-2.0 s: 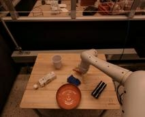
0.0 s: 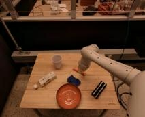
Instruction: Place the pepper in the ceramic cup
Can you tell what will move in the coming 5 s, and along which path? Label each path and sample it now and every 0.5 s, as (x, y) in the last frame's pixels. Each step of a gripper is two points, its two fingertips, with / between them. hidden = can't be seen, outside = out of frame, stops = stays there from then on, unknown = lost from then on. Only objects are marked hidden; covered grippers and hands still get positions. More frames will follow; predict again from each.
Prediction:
robot's right gripper: (81, 74)/(79, 72) (83, 78)/(76, 69) (83, 78)/(75, 69) (83, 78)/(75, 68) (84, 78)/(75, 68) (83, 79)/(74, 68) (83, 79)/(75, 69) (83, 79)/(74, 69) (83, 79)/(74, 70) (84, 79)/(75, 69) (85, 79)/(78, 68)

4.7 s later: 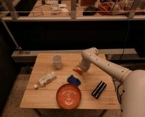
red chili pepper: (79, 72) (79, 72) (79, 72) (79, 72) (79, 72) (79, 72) (79, 72) (79, 73) (78, 72) (77, 71) (73, 68)
robot's right gripper: (85, 79)/(77, 68) (85, 79)/(78, 68) (85, 79)/(79, 68) (84, 78)/(79, 67) (82, 77)/(77, 66) (80, 76)/(77, 65) (78, 75)/(75, 67) (78, 75)/(76, 68) (79, 74)/(77, 69) (77, 73)/(76, 69) (74, 68)/(73, 68)

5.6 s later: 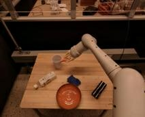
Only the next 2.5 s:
red chili pepper: (66, 60) (60, 55) (55, 55) (53, 55) stops
robot's right gripper: (67, 61)/(67, 60) (61, 56)/(61, 56) (55, 56)/(55, 55) (52, 56)/(51, 55) (52, 57)/(51, 56) (53, 59)/(50, 53)

